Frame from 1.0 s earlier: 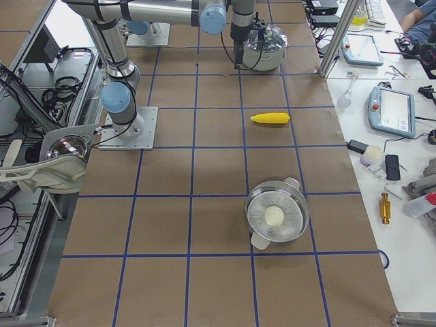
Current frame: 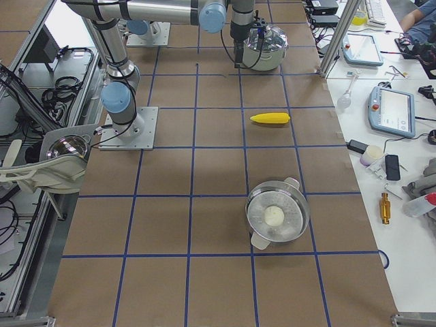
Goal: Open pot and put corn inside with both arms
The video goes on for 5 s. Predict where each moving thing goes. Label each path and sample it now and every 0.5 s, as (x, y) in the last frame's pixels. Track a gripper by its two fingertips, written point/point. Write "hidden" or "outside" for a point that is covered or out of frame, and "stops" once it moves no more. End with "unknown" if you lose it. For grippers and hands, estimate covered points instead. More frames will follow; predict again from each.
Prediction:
yellow corn cob: (270, 119) (270, 119) (270, 119) (270, 119) (270, 119) (270, 119) (270, 119) (271, 118) (274, 116) (277, 114) (277, 93)
right gripper: (237, 68)/(237, 61) (237, 68)/(237, 61) (237, 69)/(237, 62) (238, 70)/(238, 63) (247, 85)/(248, 79) (260, 103)/(260, 96) (275, 120)/(275, 113) (276, 123)/(275, 115) (277, 121)/(277, 114) (279, 120)/(278, 112) (279, 99)/(278, 92)

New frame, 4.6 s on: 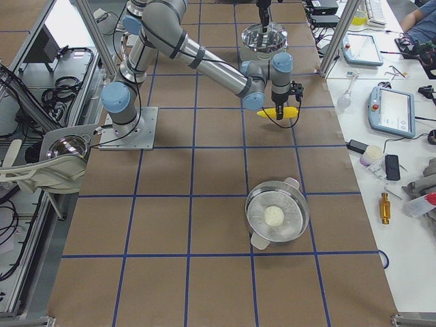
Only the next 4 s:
yellow corn cob: (278, 113) (277, 85) (276, 56) (275, 32) (270, 31) (266, 32) (264, 43) (264, 48) (264, 48)
glass pot lid: (264, 36) hidden hidden hidden hidden (238, 21) (238, 21) (238, 21) hidden
right gripper: (279, 119)/(279, 112) (279, 91)/(278, 84) (278, 63)/(277, 57) (276, 40)/(276, 34) (272, 38)/(271, 32) (267, 37)/(267, 31) (266, 37)/(265, 31) (270, 44)/(269, 38) (258, 61)/(259, 54)
left gripper: (265, 31)/(264, 27) (256, 24)/(255, 20) (247, 16)/(246, 12) (240, 11)/(239, 7) (239, 15)/(238, 11) stops

